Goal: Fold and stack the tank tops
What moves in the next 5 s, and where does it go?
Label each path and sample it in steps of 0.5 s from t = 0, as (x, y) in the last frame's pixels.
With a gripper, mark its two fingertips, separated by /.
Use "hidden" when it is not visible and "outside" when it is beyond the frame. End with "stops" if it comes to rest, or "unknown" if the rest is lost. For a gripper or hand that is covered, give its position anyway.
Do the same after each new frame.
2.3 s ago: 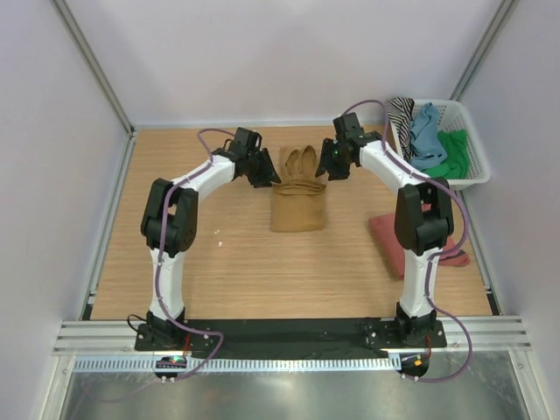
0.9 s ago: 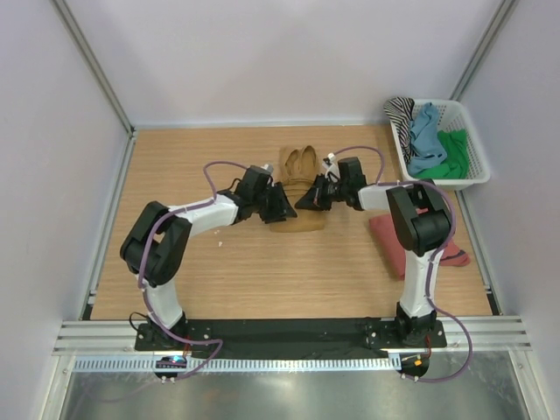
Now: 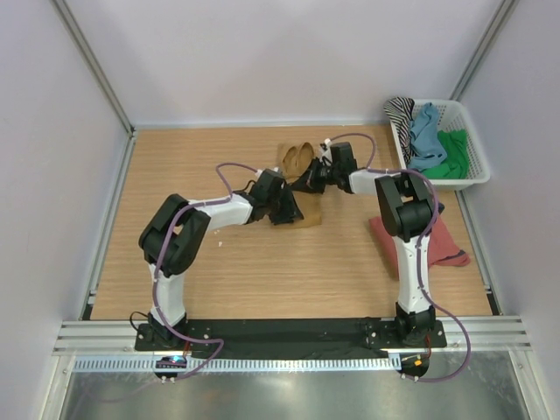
tan tank top: (297, 186) (297, 188) (294, 192) (293, 192) (293, 193) (295, 194) (295, 194) (295, 199) (298, 217) (299, 224) (301, 213)
robot's left gripper: (294, 221)/(303, 218) (294, 222)/(306, 218) (280, 224)/(298, 220) (264, 228)/(277, 224) (265, 235)/(275, 232) (265, 235)/(276, 231) (269, 233)/(279, 229) (275, 237)/(275, 237) (274, 246)/(274, 246) (277, 245)/(277, 245) (275, 209)/(276, 209)
robot's right gripper: (292, 188)/(292, 188) (299, 150)/(301, 152) (321, 209)/(329, 212) (312, 224)/(314, 225) (312, 233)/(313, 233) (314, 231)/(324, 234) (317, 230)/(325, 232) (318, 236)/(318, 236) (324, 244)/(324, 244) (330, 244)/(330, 244) (327, 206)/(327, 206)

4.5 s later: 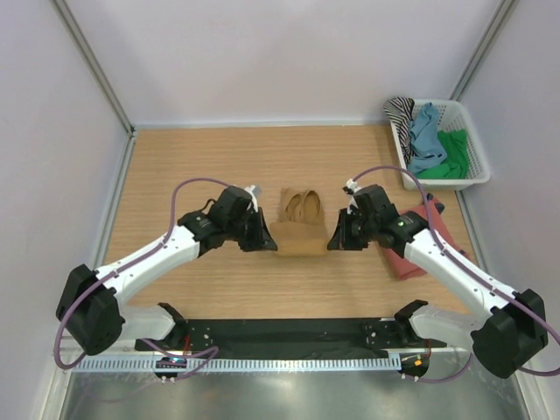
tan tank top: (299, 225) (301, 214) (304, 199) (306, 188) (306, 188) (306, 188) (306, 186) stops
robot's left gripper: (276, 246)/(276, 246) (276, 212)/(276, 212) (279, 184)/(279, 184) (274, 179)/(285, 169) (263, 160)/(278, 148) (297, 174)/(299, 172) (289, 173)/(293, 170) (287, 157)/(292, 153) (284, 161)/(290, 157) (273, 179)/(288, 169) (283, 186)/(300, 175)
robot's right gripper: (330, 246)/(330, 246) (326, 209)/(326, 209) (326, 183)/(326, 183) (317, 167)/(330, 173) (321, 156)/(332, 160) (302, 168)/(302, 168) (308, 175)/(308, 176) (303, 173)/(303, 173) (292, 200)/(292, 200) (300, 178)/(311, 186) (322, 174)/(338, 181)

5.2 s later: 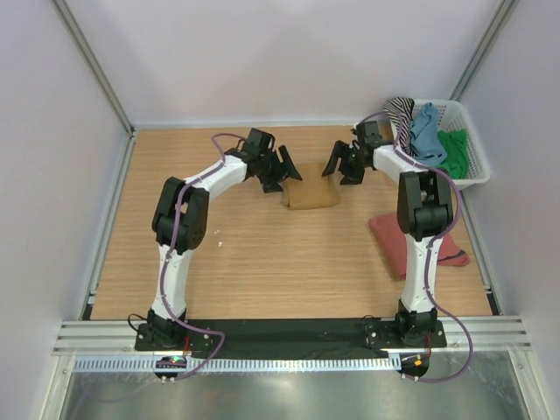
tan tank top: (311, 186) (311, 187) (312, 192) (353, 192) (392, 203) (405, 220) (408, 230) stops
robot's left gripper: (284, 189)/(301, 178) (289, 194)/(300, 186) (304, 193)/(304, 193) (350, 194)/(350, 194) (395, 201)/(395, 201) (407, 217)/(407, 217) (406, 219)/(406, 219) (400, 214)/(413, 214) (386, 192)/(398, 192) (394, 210)/(401, 210) (385, 218)/(392, 218)
robot's right gripper: (322, 176)/(339, 183) (317, 183)/(327, 186) (327, 196)/(327, 196) (354, 187)/(355, 187) (401, 208)/(402, 208) (412, 230)/(413, 230) (419, 245)/(420, 246) (429, 244)/(441, 269) (439, 215)/(444, 223) (419, 218)/(419, 218) (420, 221)/(421, 223)

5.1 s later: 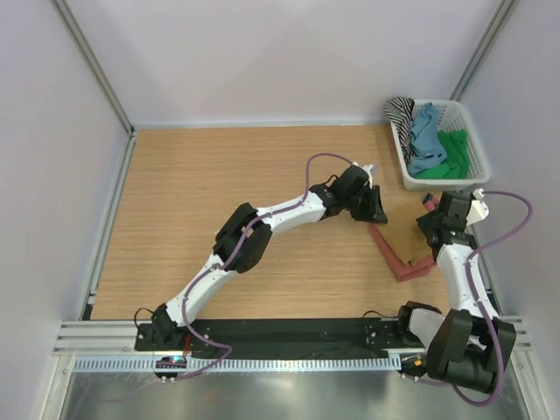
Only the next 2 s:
robot's left gripper: (380, 222)/(387, 221) (374, 223)/(382, 223) (357, 203)/(378, 204) (267, 207)/(294, 204) (225, 227)/(253, 225)
robot's right gripper: (423, 219)/(426, 223) (437, 244)/(437, 244) (452, 229)/(456, 238) (377, 193)/(404, 206) (331, 216)/(361, 216)

